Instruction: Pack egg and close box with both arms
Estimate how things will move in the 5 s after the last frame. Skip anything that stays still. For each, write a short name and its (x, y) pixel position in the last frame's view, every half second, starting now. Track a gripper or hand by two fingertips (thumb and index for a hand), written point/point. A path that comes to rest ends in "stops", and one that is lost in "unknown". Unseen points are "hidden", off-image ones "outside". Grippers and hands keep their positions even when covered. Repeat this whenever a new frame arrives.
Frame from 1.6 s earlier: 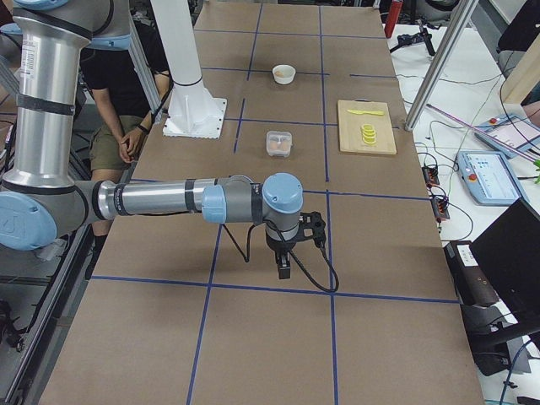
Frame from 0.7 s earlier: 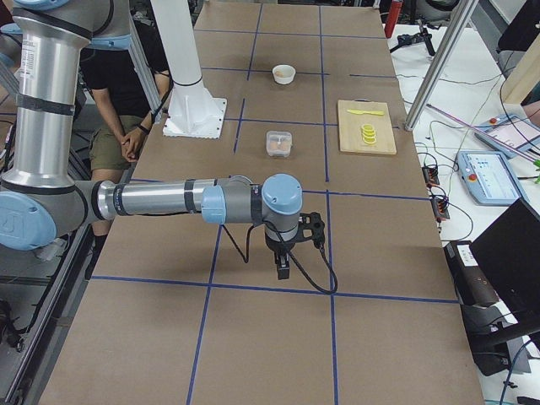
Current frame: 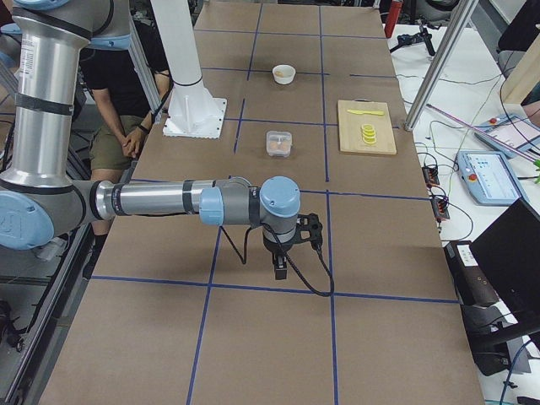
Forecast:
hand on the left: (135, 151)/(133, 156) (135, 153)/(132, 159) (134, 155)/(132, 162) (133, 160)/(132, 168) (132, 161)/(128, 170) (130, 160)/(124, 170) (129, 160)/(124, 170) (129, 160)/(125, 169) stops
robot's left gripper: outside/(302, 0) outside/(301, 1) outside/(301, 1) (305, 9)/(298, 13) (306, 34)/(295, 37) (298, 57)/(286, 58) (291, 67)/(278, 68) (288, 71)/(277, 72) (288, 73)/(277, 74) (287, 74)/(277, 74) (285, 76)/(274, 76)

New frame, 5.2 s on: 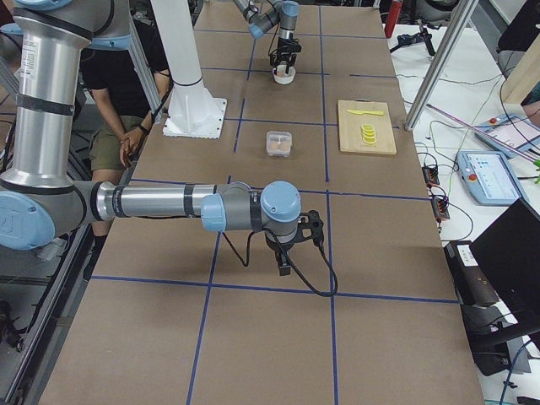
brown egg: (281, 73) (281, 73) (281, 73) (281, 73) (287, 68) (294, 63) (287, 80) (276, 103) (269, 120) (273, 124) (276, 129)
hand on the left: (131, 160)/(128, 167) (133, 158)/(131, 164) (135, 155)/(134, 160) (134, 154)/(132, 159) (134, 153)/(132, 159) (134, 153)/(132, 159) (134, 153)/(132, 159) (134, 153)/(131, 159) (135, 149)/(132, 156) (140, 138)/(138, 146) (144, 127)/(143, 137)
robot's left gripper: (285, 76)/(274, 77) (285, 77)/(274, 78) (284, 78)/(274, 79) (282, 79)/(275, 79) (285, 76)/(278, 77) (296, 65)/(289, 69) (290, 73)/(285, 76) (272, 105)/(271, 107) (269, 127)/(269, 129) (275, 133)/(275, 134) (276, 134)/(277, 135)

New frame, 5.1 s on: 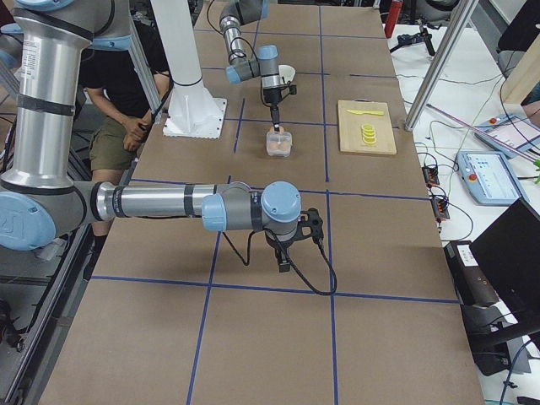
hand on the left: (145, 125)/(143, 136) (141, 134)/(139, 143) (137, 142)/(134, 150) (133, 151)/(130, 157) outside outside (132, 152)/(129, 158) outside outside (132, 151)/(129, 156) (132, 151)/(129, 156)
robot's left gripper: (276, 134)/(277, 135) (276, 132)/(277, 135) (283, 127)/(283, 130) (301, 98)/(300, 102) (317, 68)/(313, 74) (322, 57)/(316, 63) (323, 51)/(318, 57) (325, 29)/(318, 37) outside/(319, 7) outside outside
robot's right gripper: (277, 236)/(282, 265) (277, 236)/(282, 265) (279, 233)/(284, 261) (287, 207)/(289, 232) (291, 167)/(290, 188) (289, 125)/(287, 143) (291, 108)/(289, 125) (302, 124)/(300, 143) (307, 178)/(309, 202) (299, 237)/(302, 265) (301, 244)/(303, 274)

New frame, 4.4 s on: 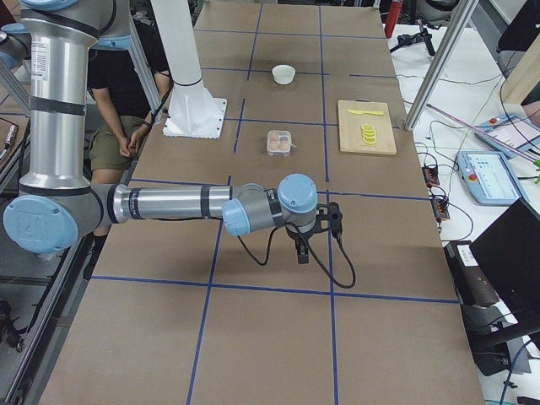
robot's left gripper: outside outside outside outside outside outside outside outside/(302, 1) outside/(300, 2) outside/(296, 1) outside/(293, 3)
robot's right gripper: (300, 229)/(303, 257) (300, 243)/(303, 273) (300, 246)/(302, 275) (296, 241)/(299, 269) (294, 243)/(298, 270) stops

